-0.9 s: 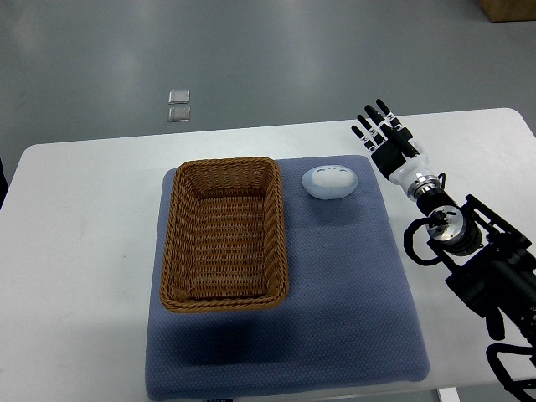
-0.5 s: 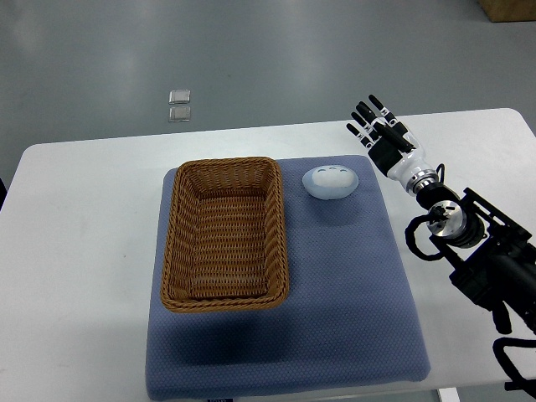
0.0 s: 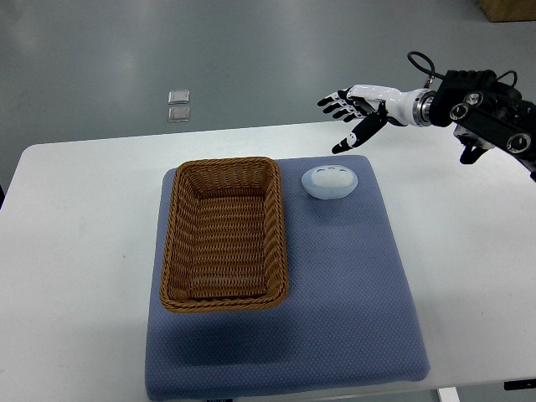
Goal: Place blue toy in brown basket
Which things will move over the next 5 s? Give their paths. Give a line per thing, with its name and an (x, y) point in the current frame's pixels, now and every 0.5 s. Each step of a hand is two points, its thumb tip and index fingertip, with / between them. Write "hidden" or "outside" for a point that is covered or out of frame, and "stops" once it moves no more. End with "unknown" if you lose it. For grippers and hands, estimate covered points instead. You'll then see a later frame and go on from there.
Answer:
pale blue egg-shaped toy: (330, 182) (330, 182) (328, 182) (315, 177) (284, 164) (254, 152) (235, 157) (235, 187) (235, 217) (233, 233) (232, 232)
black and white five-fingered robot hand: (334, 151)/(319, 104) (330, 183)/(301, 142) (330, 194)/(303, 153) (318, 194)/(294, 154) (287, 178)/(266, 138) (255, 161)/(238, 122) (236, 165)/(221, 127) (235, 197)/(219, 161) (234, 229)/(217, 196) (232, 247)/(209, 212) (225, 244)/(194, 201)

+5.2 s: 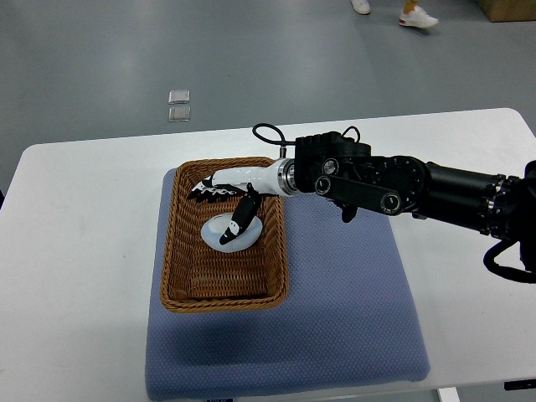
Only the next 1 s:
black and white five-fingered robot hand: (222, 242)/(189, 197) (187, 200)/(157, 149) (258, 37)/(256, 10)

